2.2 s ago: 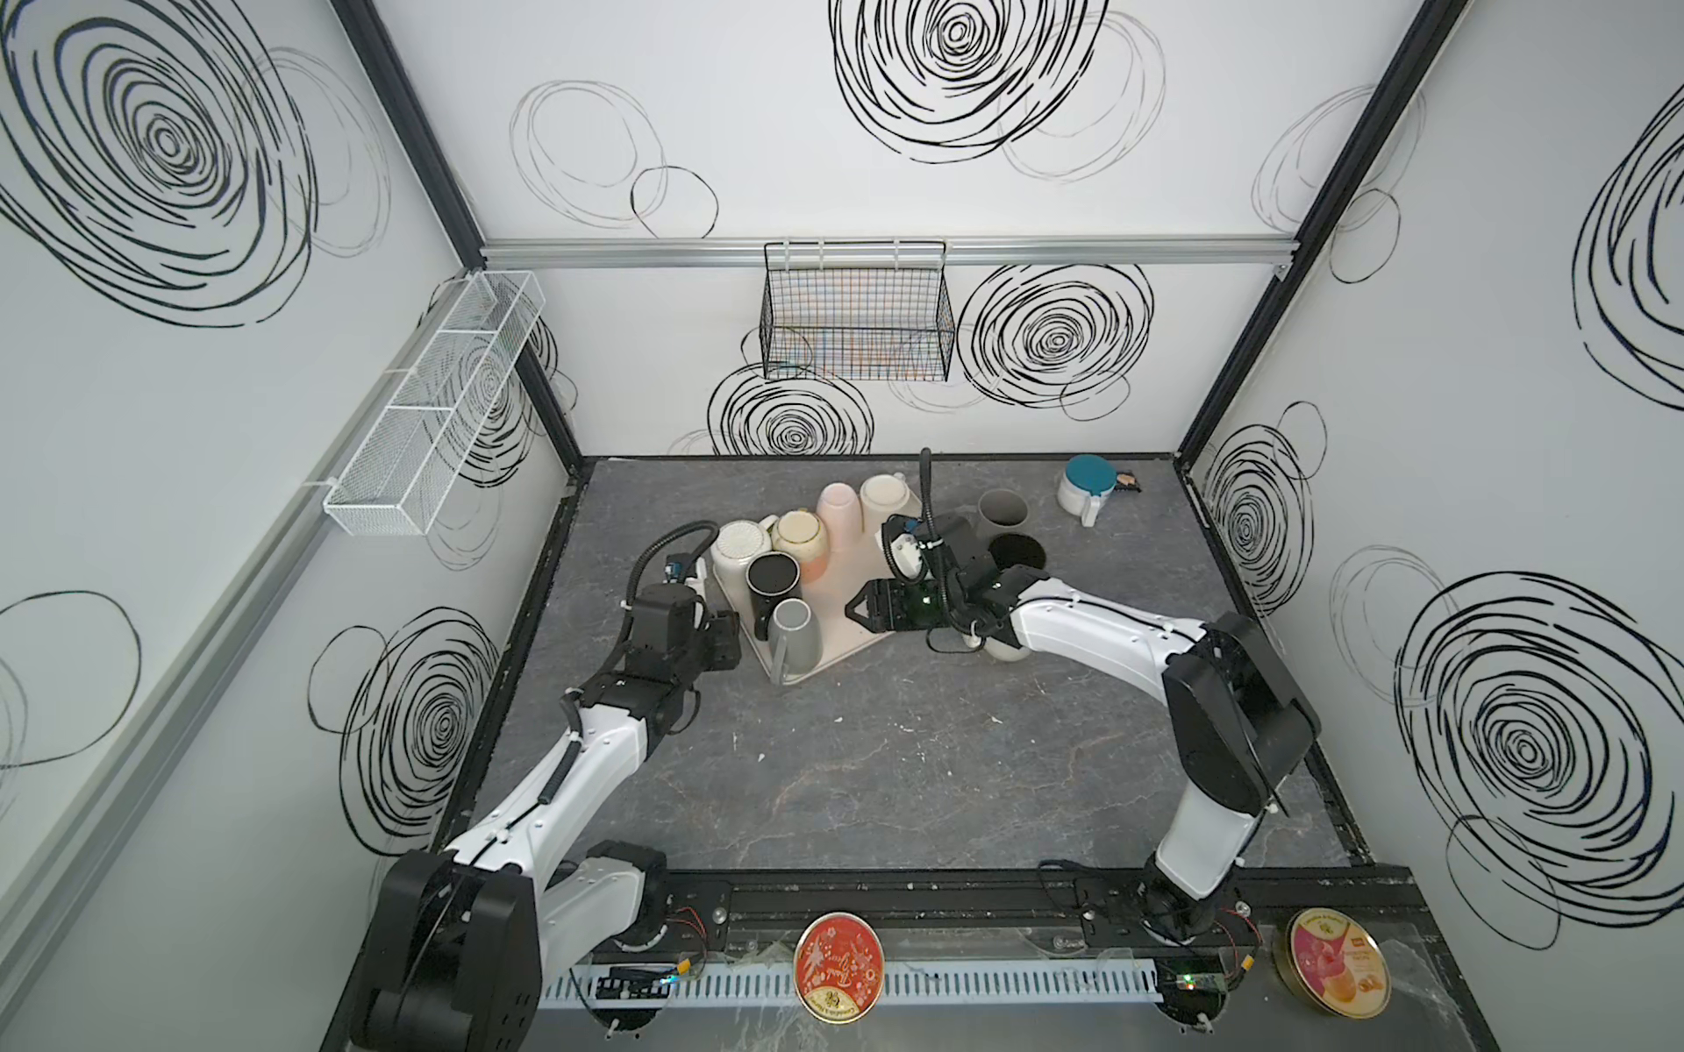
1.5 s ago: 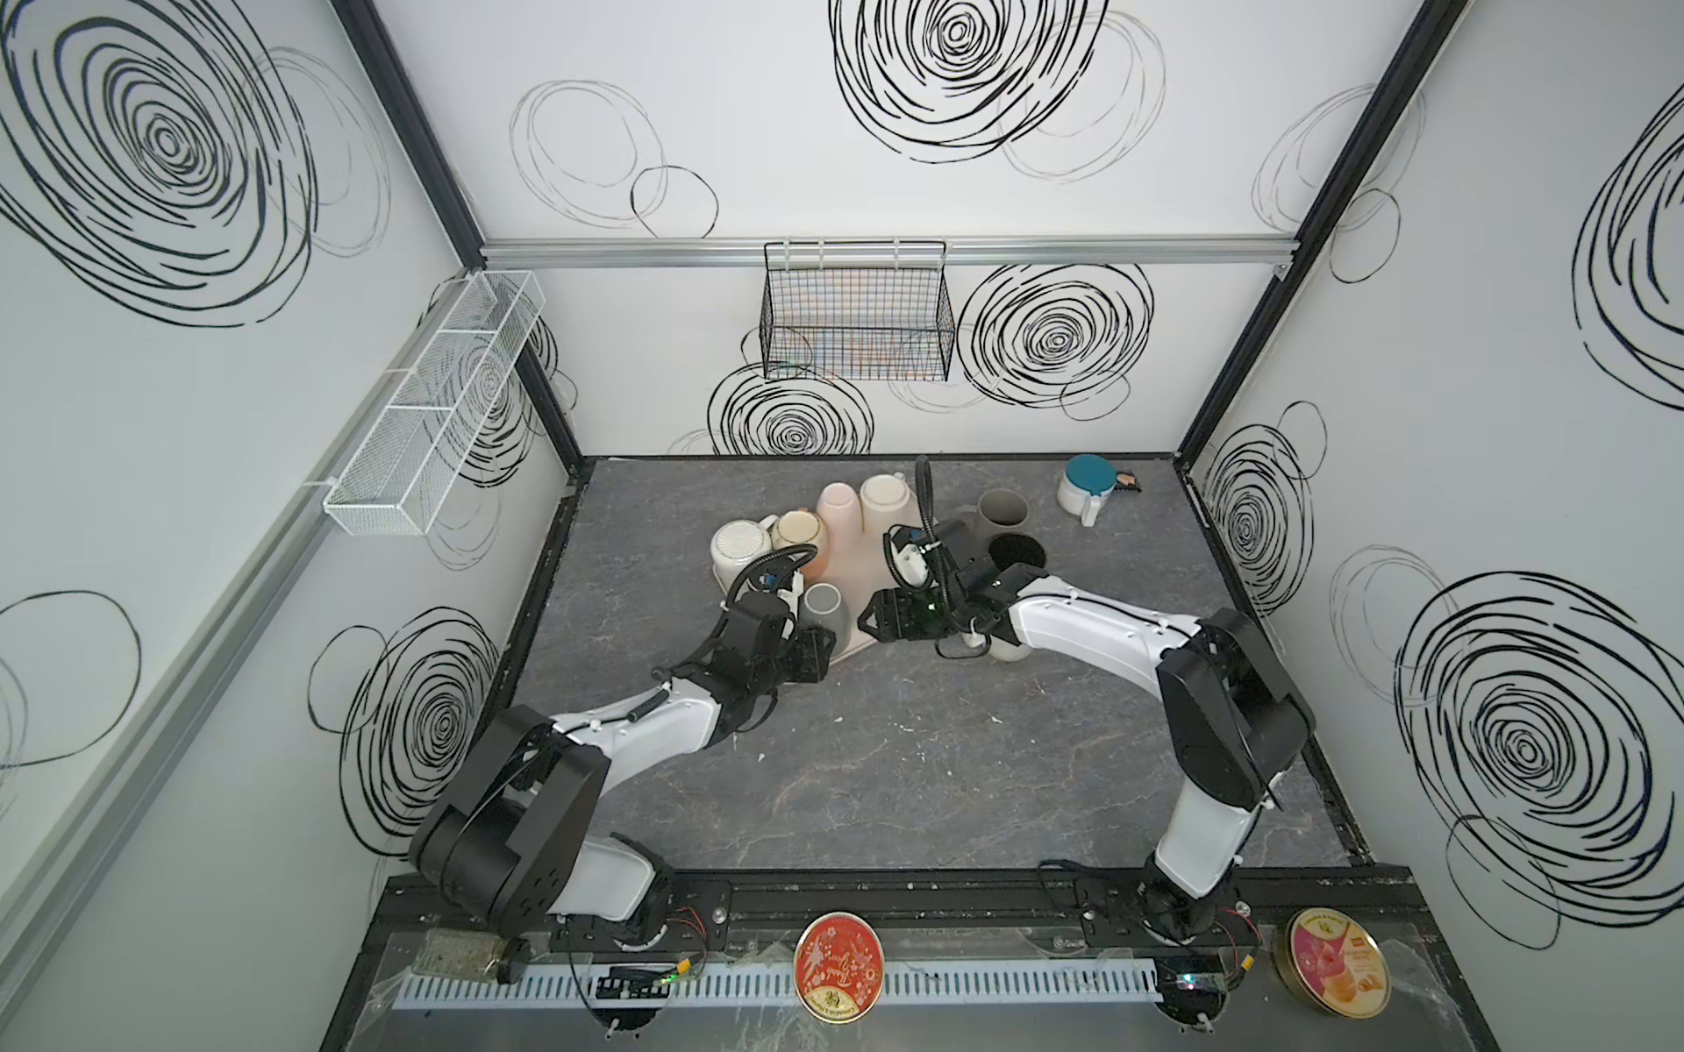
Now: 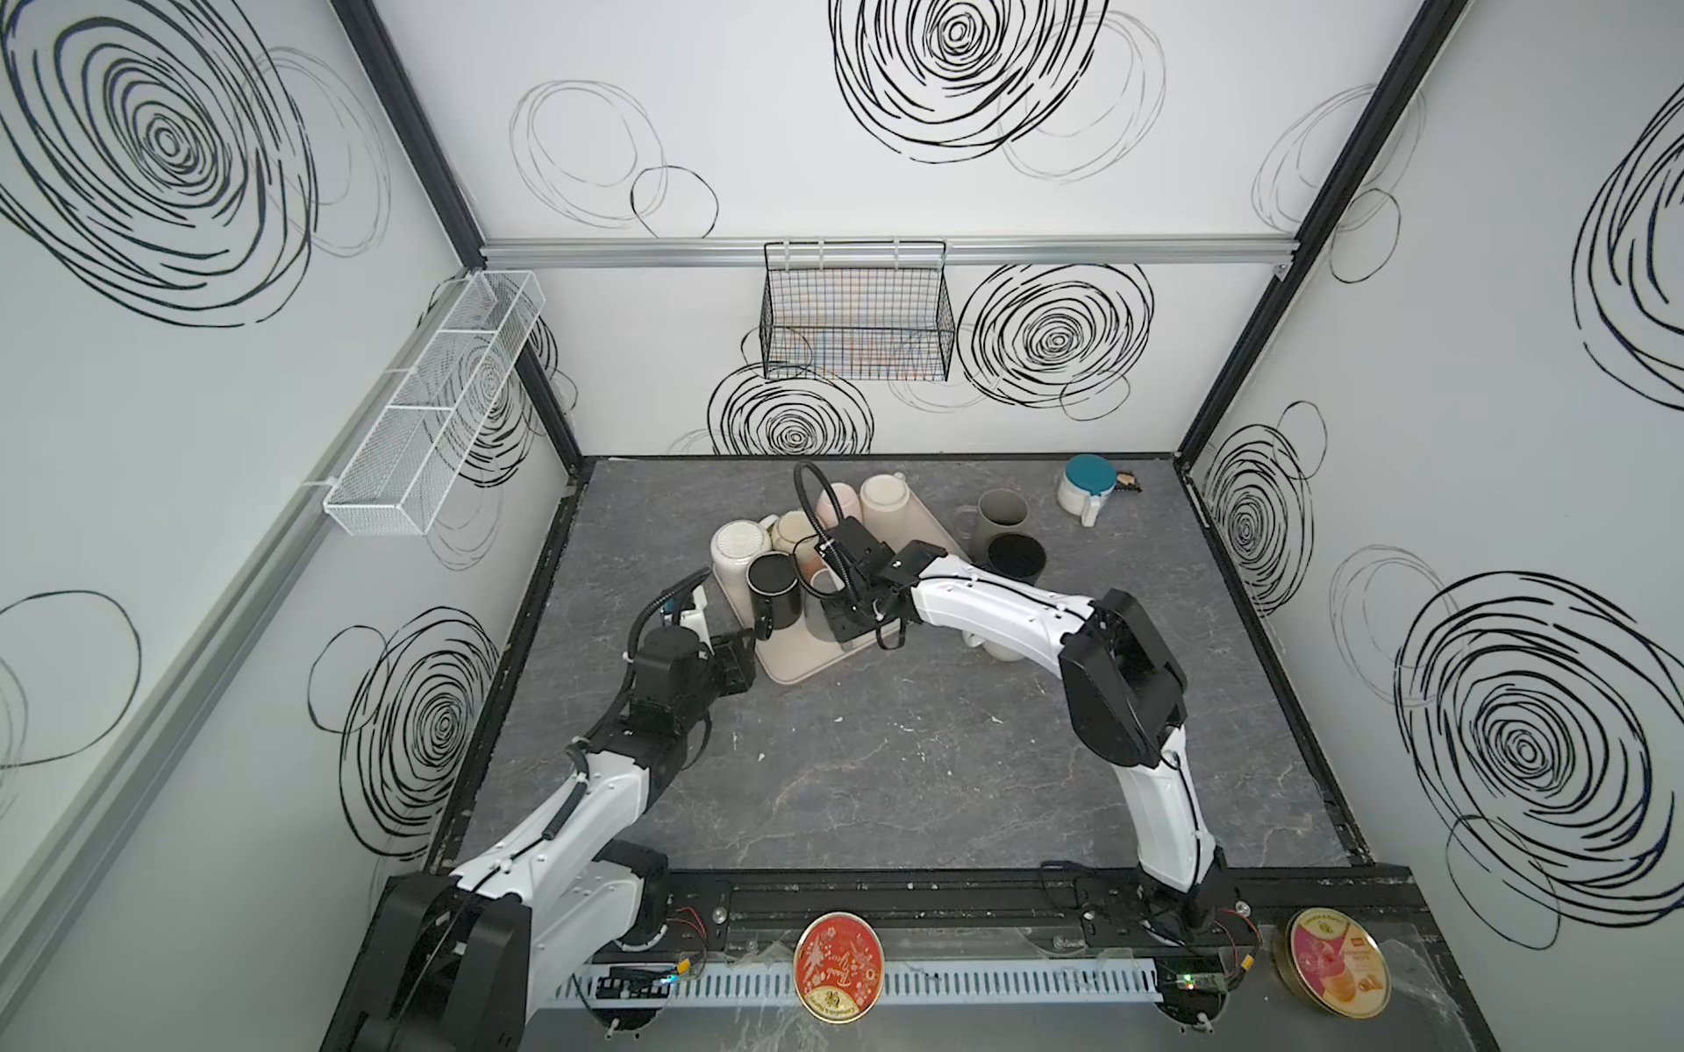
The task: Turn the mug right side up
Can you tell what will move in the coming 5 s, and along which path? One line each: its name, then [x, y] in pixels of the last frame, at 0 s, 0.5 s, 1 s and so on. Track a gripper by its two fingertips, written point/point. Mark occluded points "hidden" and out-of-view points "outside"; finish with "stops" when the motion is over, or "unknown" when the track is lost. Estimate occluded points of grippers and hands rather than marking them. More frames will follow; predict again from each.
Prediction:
grey mug with cream interior: [832, 605] [832, 600] [834, 587] [850, 557] [880, 526] [910, 494] [904, 508] [897, 516] [891, 524] [884, 531] [913, 596]
robot's left gripper: [726, 640]/[751, 633] [734, 645]/[760, 639] [740, 644]/[766, 639] [754, 632]/[780, 629] [806, 602]/[839, 612] [841, 579]/[880, 600] [870, 552]/[897, 572] [889, 557]/[901, 568] [885, 558]/[890, 563] [877, 571]/[882, 576] [920, 620]/[927, 627]
robot's right gripper: [835, 620]/[856, 611] [849, 619]/[857, 615] [864, 621]/[870, 617] [861, 584]/[866, 581] [890, 545]/[896, 543] [914, 533]/[917, 530] [911, 544]/[913, 541] [899, 557]/[900, 553] [890, 560]/[893, 547] [918, 552]/[932, 534] [973, 526]/[997, 516]

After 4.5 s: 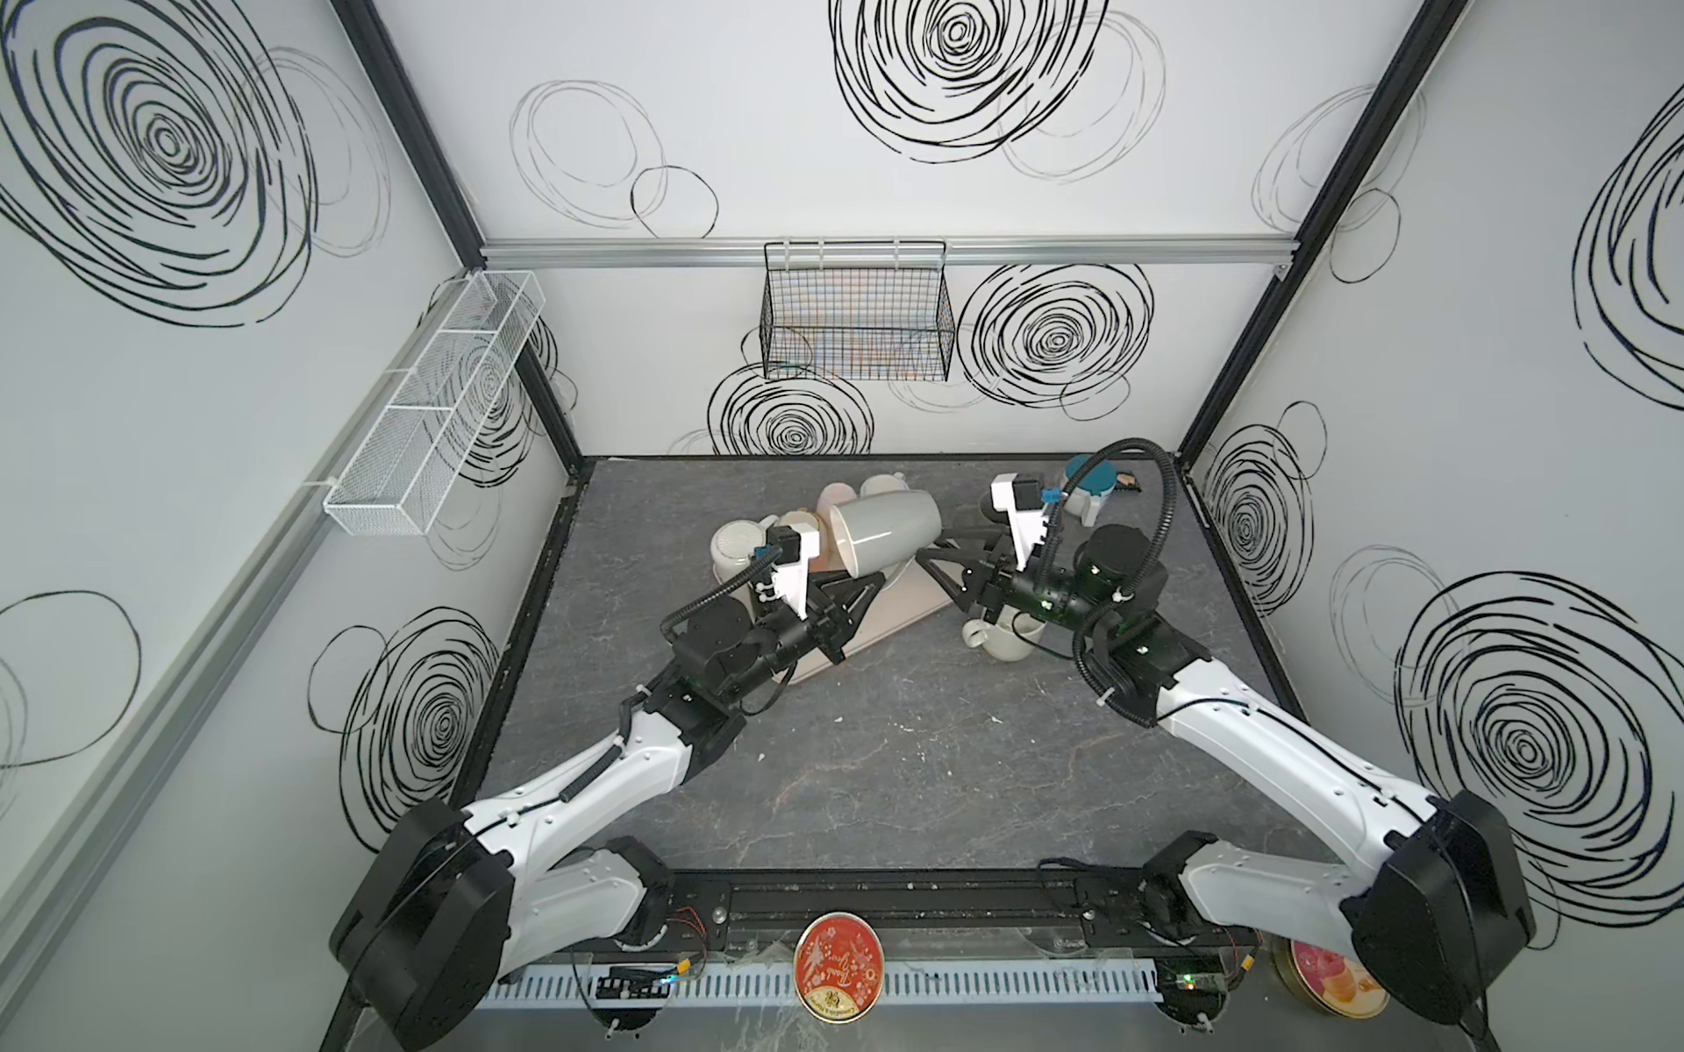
grey mug with cream interior: [884, 531] [913, 596] [999, 642] [1031, 661] stops
robot's left gripper: [877, 571]/[882, 576] [920, 620]/[927, 627] [976, 662]/[981, 670] [999, 674]/[1002, 683] [988, 679]/[990, 688] [982, 672]/[984, 681] [980, 661]/[986, 682] [969, 613]/[984, 644] [845, 576]/[874, 597] [709, 590]/[750, 593] [731, 601]/[773, 605]
robot's right gripper: [918, 552]/[932, 534] [973, 526]/[997, 516] [1043, 530]/[1067, 533] [1079, 550]/[1102, 558] [1076, 556]/[1098, 565] [1068, 559]/[1090, 567] [1063, 560]/[1084, 569] [1054, 559]/[1075, 566] [993, 556]/[1015, 559] [899, 561]/[920, 560] [839, 597]/[860, 594]

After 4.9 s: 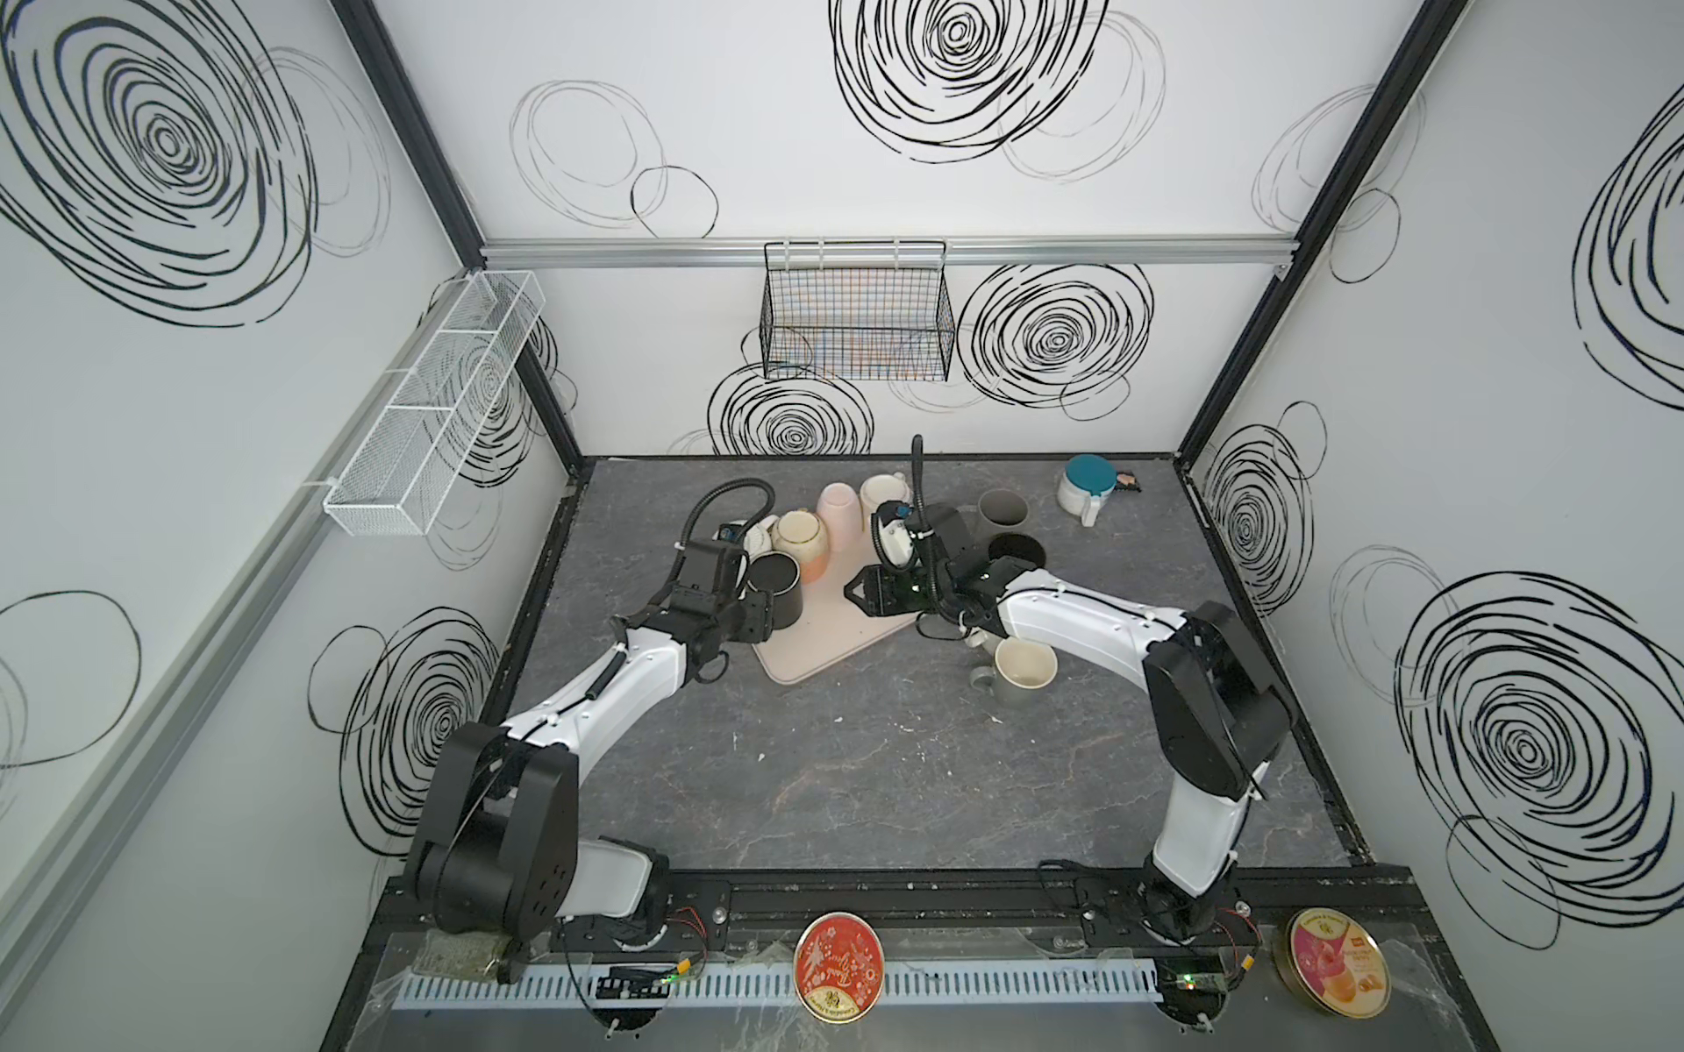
black mug: [774, 592] [777, 591] [796, 590] [822, 594] [829, 592] [829, 593] [825, 580] [818, 546] [817, 518] [816, 490] [819, 474]
robot's left gripper: [723, 603]/[766, 606] [744, 600]/[782, 605] [778, 611]/[795, 617] [811, 622]/[825, 628] [810, 608]/[834, 617] [820, 618]/[828, 621] [810, 612]/[819, 614] [809, 566]/[817, 565] [808, 517]/[813, 517] stops
robot's right gripper: [846, 591]/[867, 588] [834, 608]/[855, 604] [837, 615]/[858, 611] [853, 621]/[874, 619] [855, 624]/[876, 621] [864, 619]/[885, 617] [885, 583]/[905, 582] [893, 557]/[908, 559] [878, 546]/[887, 545] [844, 543]/[846, 536] [832, 527]/[831, 523]

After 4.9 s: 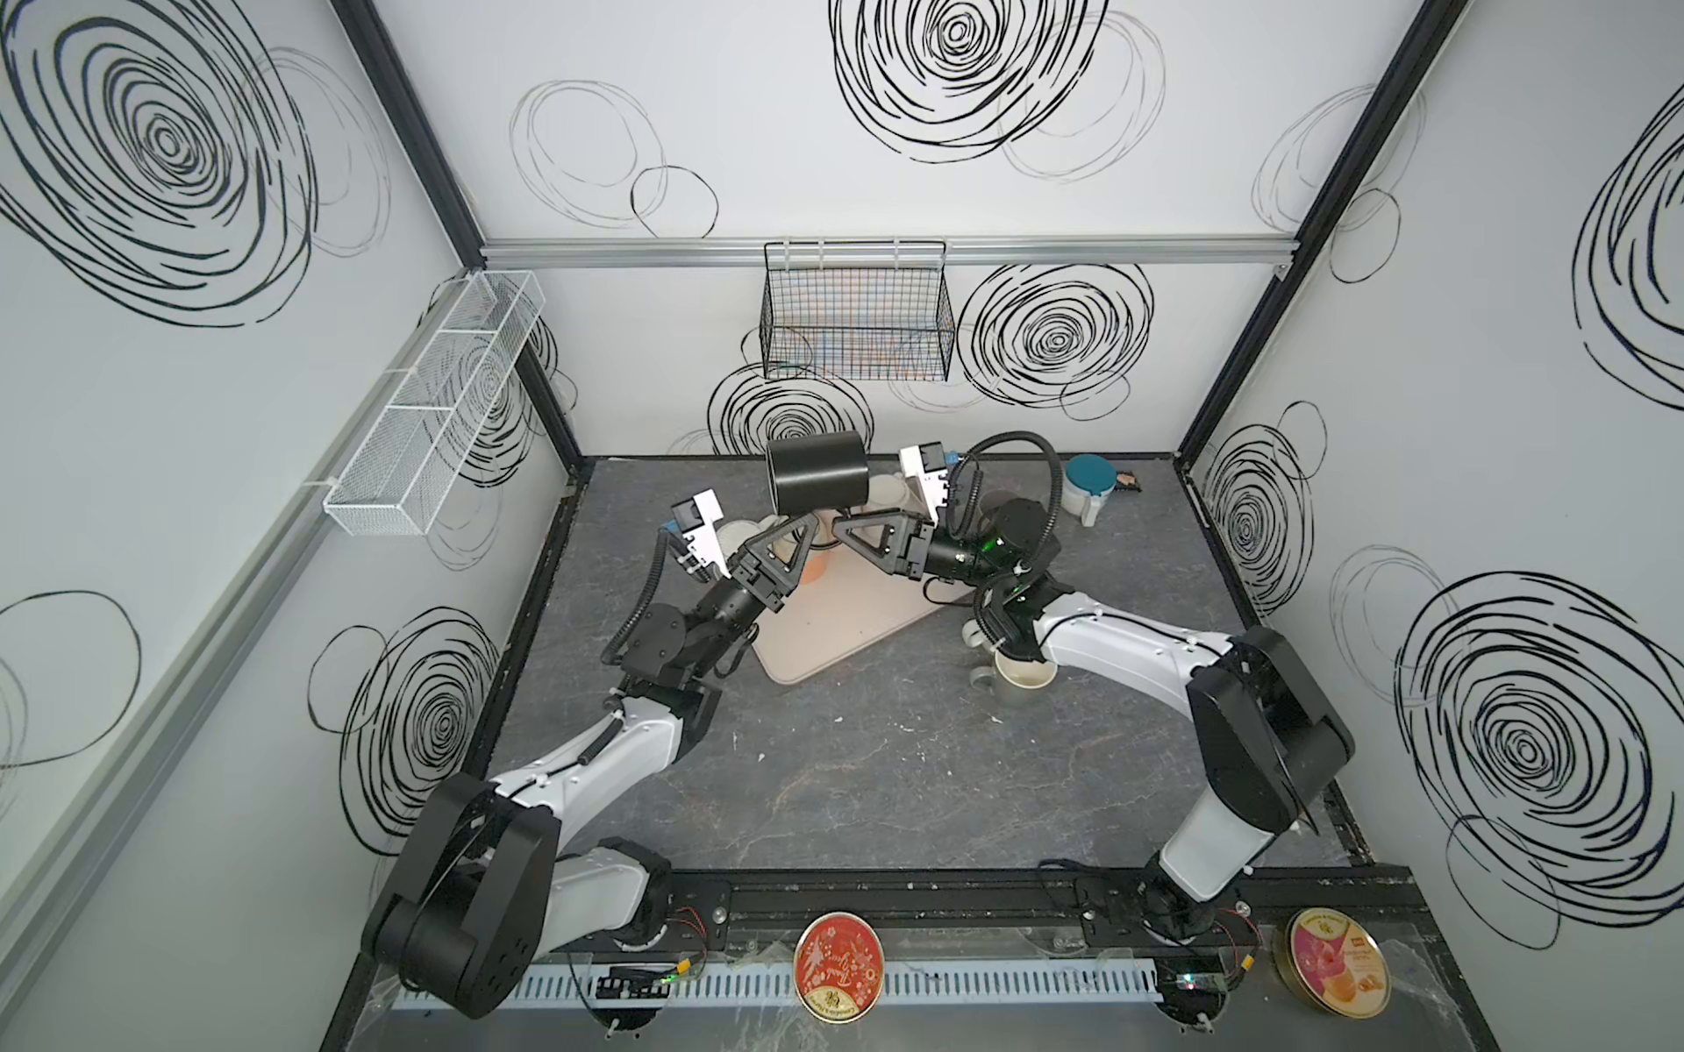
black mug: [818, 473] [824, 479] [832, 494] [840, 537] [863, 541] [876, 537] [885, 534] [869, 544] [848, 558] [826, 571] [860, 576]
robot's left gripper: [810, 515]/[812, 516] [819, 522]/[821, 522] [801, 545]/[817, 546] [789, 590]/[812, 590] [849, 607]/[883, 629] [851, 577]/[893, 606] [876, 563]/[903, 582] [891, 576]/[897, 581] [890, 576]/[896, 581] [868, 595]/[872, 599] [882, 588]/[882, 588]
robot's right gripper: [833, 529]/[833, 524] [832, 526]/[831, 525] [839, 536]/[842, 535] [856, 568]/[863, 566] [873, 569]/[880, 569] [877, 567]/[883, 569] [887, 565]/[893, 568] [890, 561]/[896, 564] [885, 558]/[896, 564] [879, 549]/[893, 556] [897, 545]/[911, 551]

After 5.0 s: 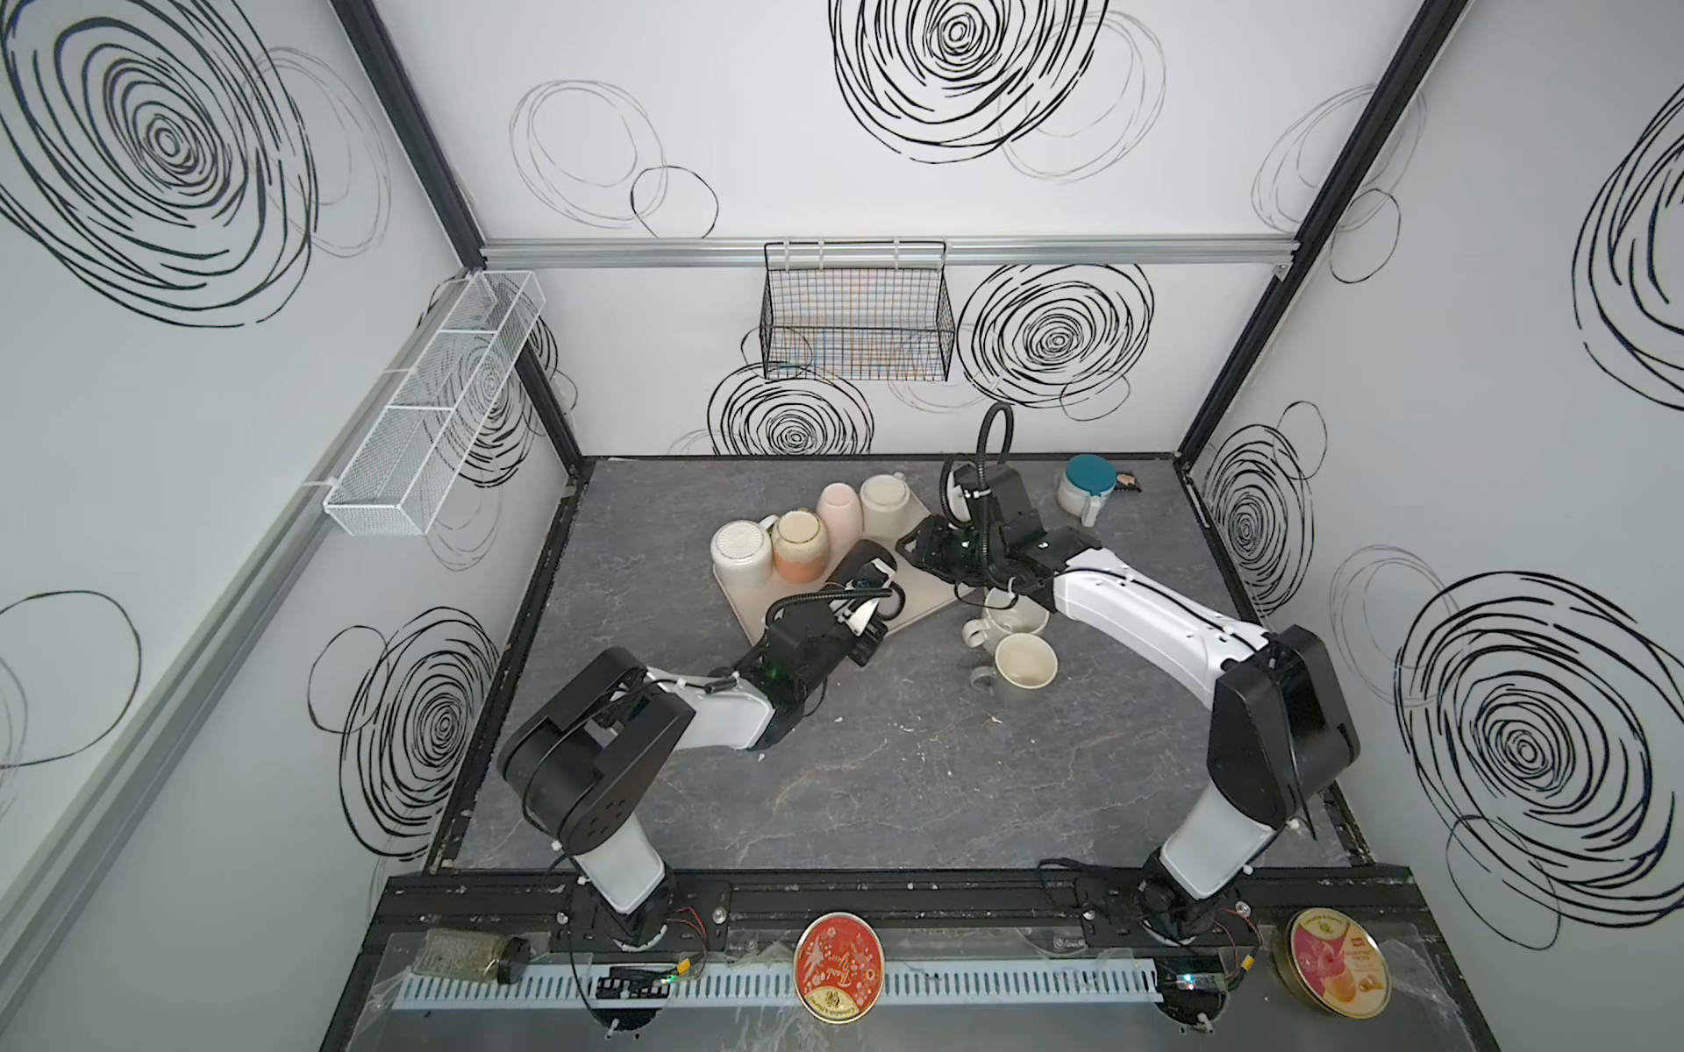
black mug: [860, 576] [868, 571] [868, 568] [864, 568] [856, 566] [848, 570] [845, 569] [876, 580] [942, 666] [972, 715] [974, 742]
robot's left gripper: [882, 588]/[882, 588] [862, 543]/[896, 562] [840, 563]/[881, 581] [842, 555]/[870, 563] [836, 554]/[862, 560] [828, 552]/[856, 557] [813, 571]/[848, 577] [827, 590]/[863, 604] [844, 652]/[875, 676] [896, 726]/[917, 742] [926, 745]/[940, 753]
robot's right gripper: [897, 545]/[911, 551] [909, 553]/[927, 558] [895, 584]/[913, 588] [888, 589]/[908, 594] [881, 585]/[899, 591] [880, 589]/[883, 590] [878, 592]/[882, 594] [912, 579]/[917, 579] [993, 667]/[999, 665] [1029, 720]/[1036, 719] [1033, 746]/[1039, 746]

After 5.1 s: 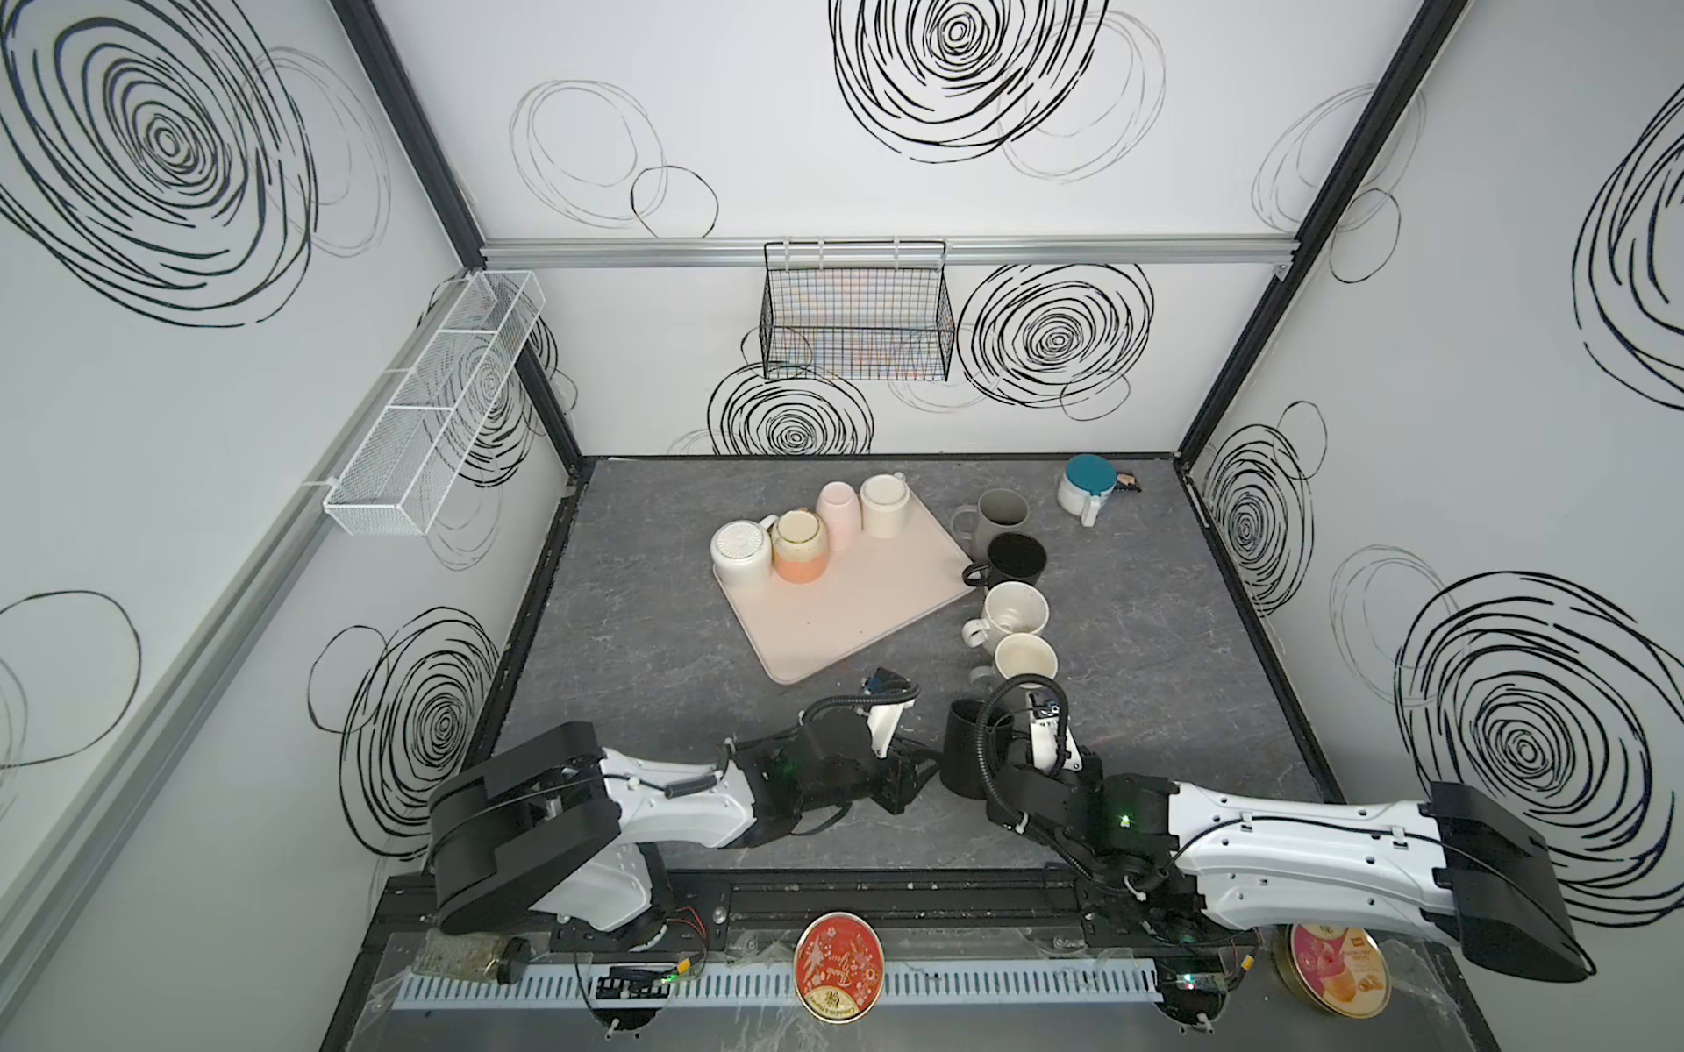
black mug: [974, 747] [971, 750] [955, 742] [955, 734] [970, 720] [978, 715] [983, 713] [984, 714] [986, 719] [993, 727] [1021, 729]
robot's left gripper: [932, 753]/[945, 760] [947, 788]/[955, 793] [941, 792]/[950, 796] [922, 765]/[933, 770] [938, 747]/[953, 753] [945, 740]/[961, 748] [918, 706]/[944, 718] [940, 683]/[977, 698] [960, 688]/[974, 696] [973, 698]/[976, 701] [1013, 692]/[1016, 697]
robot's right gripper: [1030, 748]/[1036, 747] [1025, 748]/[1031, 746] [984, 777]/[1005, 766] [952, 813]/[973, 795] [939, 809]/[958, 794] [910, 805]/[928, 789] [915, 751]/[933, 736] [997, 673]/[1019, 673] [1037, 659]/[1059, 663] [1058, 663]/[1081, 669] [1075, 667]/[1097, 674]

